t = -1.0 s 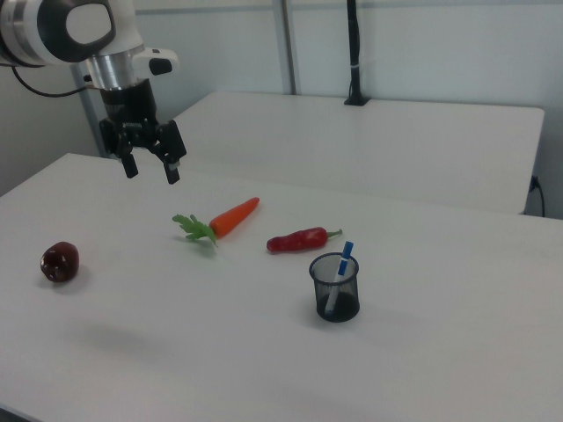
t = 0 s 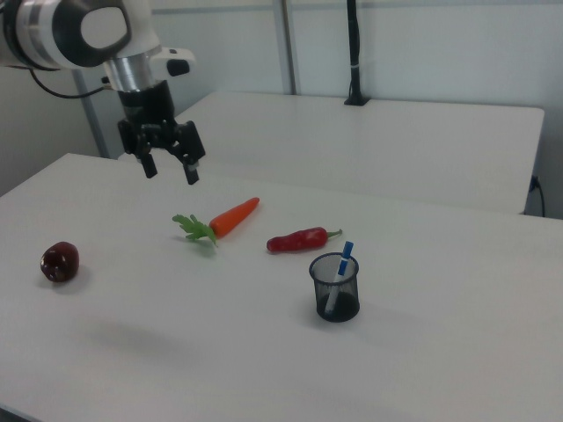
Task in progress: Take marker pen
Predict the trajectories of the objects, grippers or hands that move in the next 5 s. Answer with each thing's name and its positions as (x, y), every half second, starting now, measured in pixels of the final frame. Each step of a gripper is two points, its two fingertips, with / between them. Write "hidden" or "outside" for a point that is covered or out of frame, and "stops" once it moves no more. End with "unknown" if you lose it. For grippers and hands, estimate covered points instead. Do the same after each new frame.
blue and white marker pen: (339, 278) (339, 278) (339, 278) (339, 278) (340, 278) (341, 277) (331, 268) (303, 243) (275, 218) (207, 231) (163, 255)
gripper: (194, 182)/(156, 177) (279, 204)/(238, 197) (336, 226)/(297, 218) (356, 247)/(331, 240) (355, 252)/(342, 248) (353, 249)/(345, 247) (355, 236)/(347, 234) (348, 189)/(340, 188) (308, 181)/(300, 179) (217, 195)/(210, 193) (161, 237)/(154, 236)

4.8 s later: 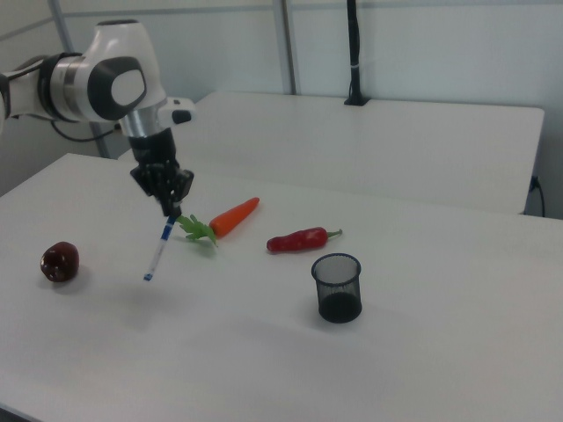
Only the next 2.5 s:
blue and white marker pen: (161, 245) (165, 268) (169, 291) (171, 302) stops
gripper: (179, 215)/(172, 214) (163, 260)/(156, 259) (186, 273)/(180, 272) (198, 273)/(173, 267) (208, 255)/(174, 250) (189, 211)/(154, 208)

